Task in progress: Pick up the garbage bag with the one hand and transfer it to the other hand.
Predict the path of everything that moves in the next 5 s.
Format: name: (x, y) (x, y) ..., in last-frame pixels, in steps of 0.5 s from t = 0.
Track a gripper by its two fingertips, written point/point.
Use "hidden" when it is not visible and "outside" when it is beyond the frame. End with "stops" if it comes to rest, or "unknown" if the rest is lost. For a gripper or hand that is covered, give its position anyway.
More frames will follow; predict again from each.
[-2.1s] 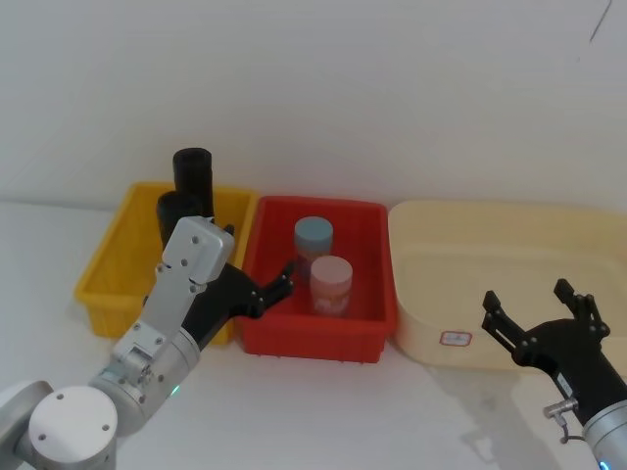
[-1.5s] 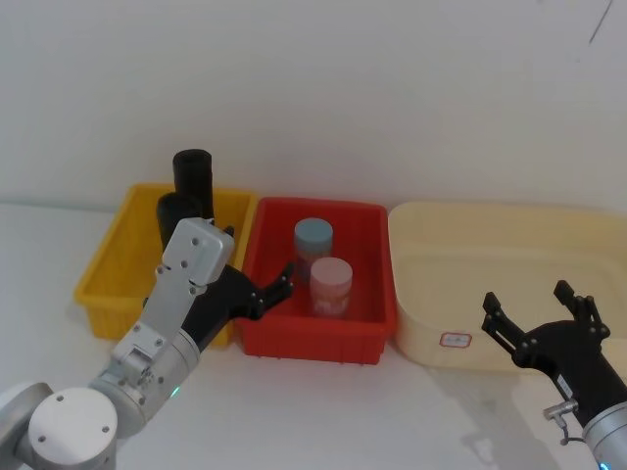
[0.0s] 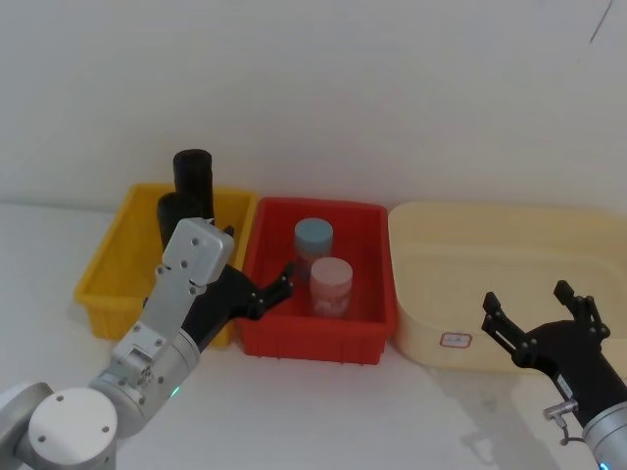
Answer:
robot's left gripper: (236, 232)/(293, 268) (236, 232)/(293, 268) (236, 232)/(293, 268) (229, 240)/(287, 276) (168, 260)/(229, 293) (116, 253)/(178, 286) (107, 252)/(167, 284) (102, 258)/(161, 288) (104, 258)/(163, 289) (118, 260)/(175, 288) (142, 257)/(197, 283)

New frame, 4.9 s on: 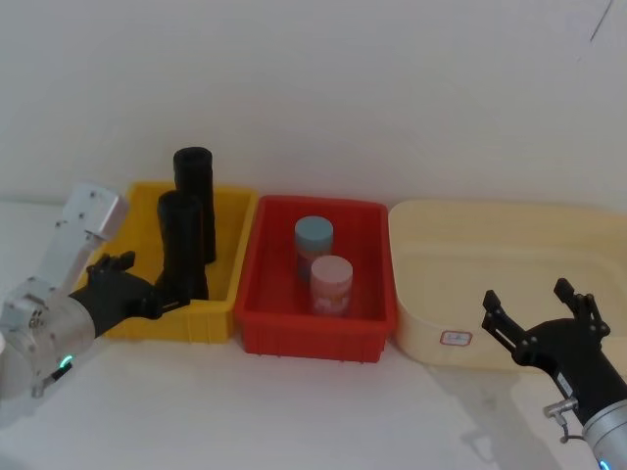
robot's left gripper: (137, 259)/(192, 285) (151, 248)/(205, 274) (162, 242)/(216, 267) (169, 240)/(222, 264) (181, 244)/(215, 259) (185, 245)/(212, 257) stops
robot's right gripper: (489, 291)/(557, 279) (489, 291)/(557, 279) (489, 291)/(557, 279) (489, 291)/(557, 279) (489, 291)/(557, 279) (472, 293)/(536, 279) (415, 280)/(472, 261) (356, 260)/(409, 236) (323, 257)/(374, 231) (308, 263)/(357, 238) (300, 275)/(349, 251)

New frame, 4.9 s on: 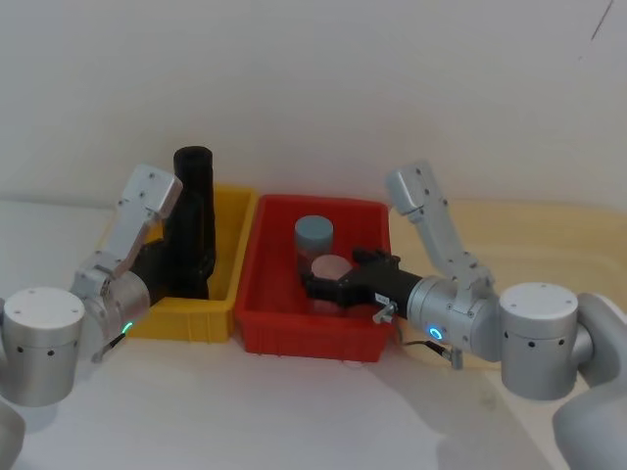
small jar with pink lid: (331, 286) (331, 286) (331, 286) (333, 285) (362, 257) (410, 212) (458, 166) (532, 180) (564, 207) (539, 245) (518, 253)
robot's right gripper: (301, 273)/(350, 249) (301, 279)/(349, 256) (306, 277)/(343, 260) (309, 277)/(340, 261) (315, 260)/(347, 243) (357, 202)/(394, 185) (435, 149)/(478, 135) (517, 146)/(564, 136) (547, 190)/(592, 185) (532, 208)/(592, 203) (527, 214)/(592, 209)

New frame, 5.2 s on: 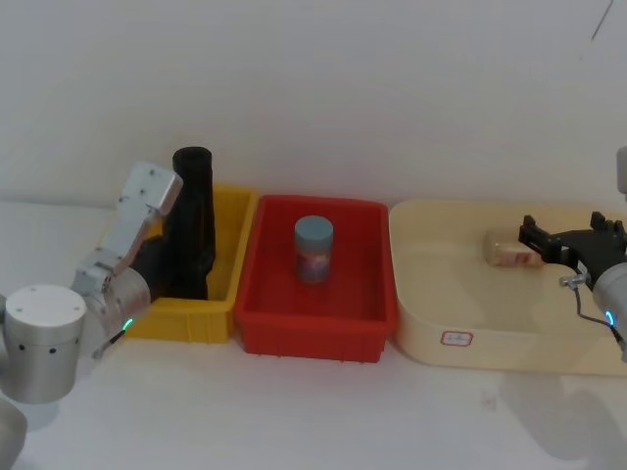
black garbage bag roll: (183, 244) (171, 190) (174, 141) (219, 134) (272, 138) (324, 155) (360, 170) (373, 185) (386, 199) (394, 208) (395, 209)
robot's left gripper: (185, 240)/(210, 251) (174, 181)/(202, 192) (179, 133)/(207, 144) (229, 129)/(255, 141) (286, 135)/(309, 148) (342, 150)/(361, 165) (393, 178)/(407, 197) (411, 201)/(422, 220) (414, 207)/(425, 227) stops
robot's right gripper: (526, 215)/(591, 210) (526, 216)/(591, 211) (522, 211)/(587, 205) (500, 199)/(561, 186) (466, 189)/(521, 170) (437, 182)/(484, 158) (440, 166)/(482, 142) (439, 175)/(478, 142) (419, 197)/(457, 159) (406, 192)/(442, 155) (396, 188)/(430, 153)

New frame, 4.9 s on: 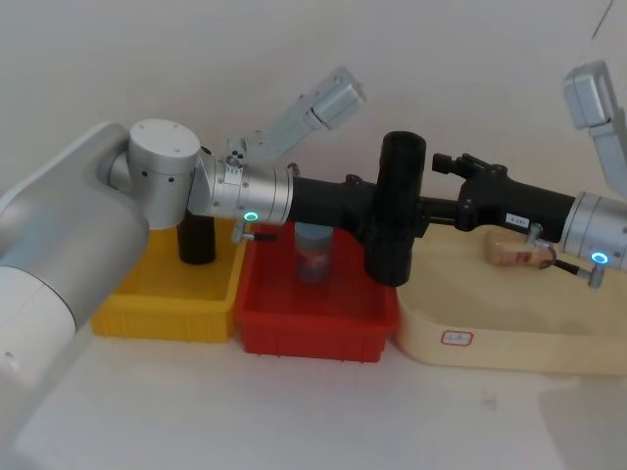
robot's right gripper: (398, 189)/(432, 154) (392, 180)/(425, 146) (382, 176)/(414, 141) (371, 176)/(402, 140) (363, 176)/(395, 140) (356, 176)/(389, 140) (355, 175)/(385, 142) (360, 167)/(378, 148) stops

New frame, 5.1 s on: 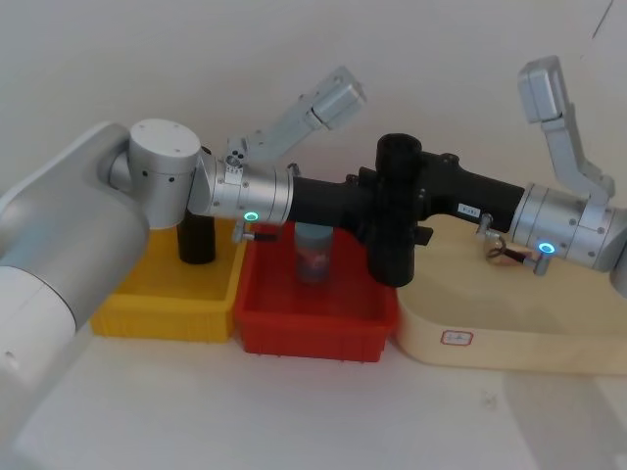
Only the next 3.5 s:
black garbage bag roll: (395, 209) (413, 200) (453, 192) (500, 190) (544, 217) (572, 278) (588, 307) (588, 307)
robot's right gripper: (360, 167)/(377, 149) (379, 156)/(399, 139) (421, 146)/(445, 131) (471, 141)/(499, 129) (528, 140)/(560, 131) (576, 144)/outside (600, 147)/outside (609, 148)/outside

